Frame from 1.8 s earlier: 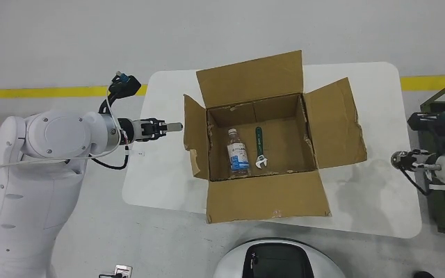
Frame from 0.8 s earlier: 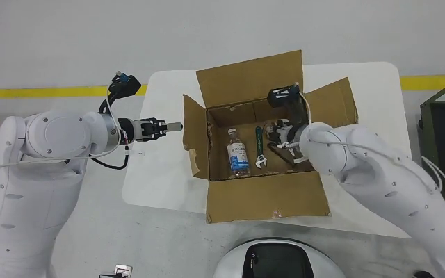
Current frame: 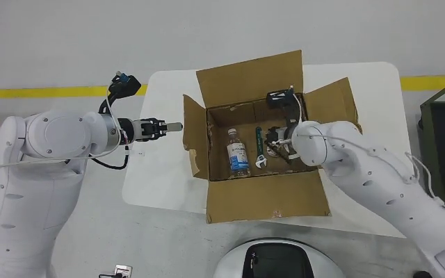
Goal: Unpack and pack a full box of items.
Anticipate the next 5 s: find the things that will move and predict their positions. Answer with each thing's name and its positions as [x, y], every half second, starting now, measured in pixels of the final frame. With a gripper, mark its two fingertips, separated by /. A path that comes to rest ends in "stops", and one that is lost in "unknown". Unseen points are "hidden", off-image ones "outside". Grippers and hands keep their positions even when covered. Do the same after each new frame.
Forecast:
robot's left gripper: [145, 130]/[182, 127] [145, 130]/[182, 127] [145, 130]/[182, 127] [145, 130]/[182, 127] [145, 130]/[182, 127] [145, 131]/[183, 128] [163, 142]/[181, 143] [209, 148]/[209, 148] [231, 160]/[231, 160] [233, 160]/[234, 160] [235, 157]/[239, 159]
robot's right gripper: [258, 135]/[292, 128] [382, 45]/[417, 69] [353, 107]/[353, 107] [289, 128]/[289, 128] [286, 122]/[287, 122] [297, 105]/[297, 106] [360, 78]/[360, 79] [325, 66]/[325, 66] [301, 59]/[301, 59] [295, 56]/[295, 56] [293, 61]/[293, 62]

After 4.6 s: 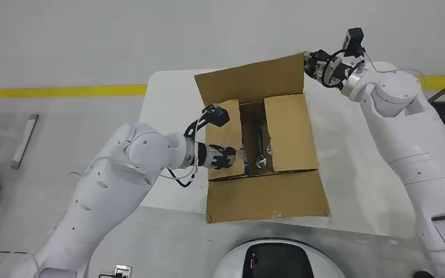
brown cardboard box: [261, 140] [260, 145] [257, 151] [256, 151] [254, 152] [253, 152] [253, 151] [253, 150] [254, 146] stops
robot's left gripper: [234, 159]/[234, 160] [230, 153]/[241, 159] [184, 145]/[216, 158] [161, 151]/[194, 159] [154, 143]/[187, 168] [153, 181]/[178, 218] [169, 189]/[189, 232] [176, 182]/[197, 226] [176, 162]/[204, 198] [175, 150]/[207, 176] [175, 147]/[208, 172]
robot's right gripper: [295, 55]/[295, 55] [292, 65]/[292, 65] [285, 89]/[285, 89] [282, 113]/[283, 113] [285, 114]/[285, 114] [280, 115]/[280, 115] [277, 115]/[278, 115] [276, 116]/[276, 116] [280, 97]/[280, 97] [277, 101]/[277, 101] [264, 121]/[264, 121]

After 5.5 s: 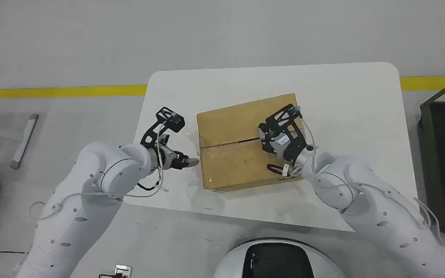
clear packing tape strip: [193, 141] [193, 141] [193, 141] [196, 142] [199, 138] [212, 136] [224, 133] [235, 132] [242, 132] [250, 133] [252, 135]
robot's left gripper: [163, 141]/[199, 164] [155, 140]/[192, 163] [173, 149]/[207, 174] [165, 133]/[204, 151] [160, 125]/[202, 142] [180, 112]/[220, 136] [205, 108]/[242, 137] [232, 103]/[267, 135] [261, 99]/[294, 135] [235, 88]/[275, 118] [130, 118]/[182, 130]
robot's right gripper: [257, 130]/[257, 130] [256, 129]/[257, 129] [256, 131]/[257, 130] [255, 131]/[255, 131] [254, 130]/[254, 130] [258, 125]/[258, 124] [294, 113]/[294, 113] [338, 112]/[338, 112] [373, 116]/[373, 116] [358, 110]/[359, 110] [267, 116]/[267, 116]

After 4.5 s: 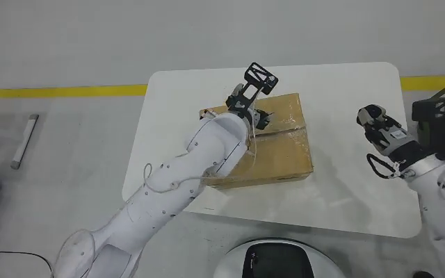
robot's left gripper: [235, 88]/[275, 118] [130, 118]/[182, 130] [107, 137]/[160, 145] [116, 134]/[166, 144] [126, 129]/[175, 142] [128, 128]/[177, 141] [133, 127]/[181, 140] [139, 125]/[186, 140] [140, 120]/[188, 135] [135, 118]/[188, 128] [134, 118]/[188, 128]
robot's right gripper: [358, 110]/[359, 110] [267, 116]/[267, 116] [208, 137]/[208, 137] [219, 138]/[220, 138] [242, 136]/[242, 135] [247, 125]/[247, 124] [265, 125]/[266, 124] [286, 124]/[286, 124] [314, 112]/[314, 112] [358, 105]/[359, 104] [338, 112]/[339, 112]

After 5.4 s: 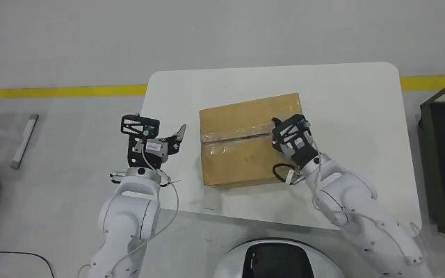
robot's right gripper: [271, 121]/[271, 121] [268, 122]/[268, 121] [339, 103]/[339, 103] [341, 115]/[342, 115] [264, 120]/[264, 119] [286, 120]/[286, 119] [299, 111]/[300, 111] [274, 113]/[274, 113] [227, 126]/[227, 125] [251, 131]/[251, 131] [265, 130]/[265, 129]

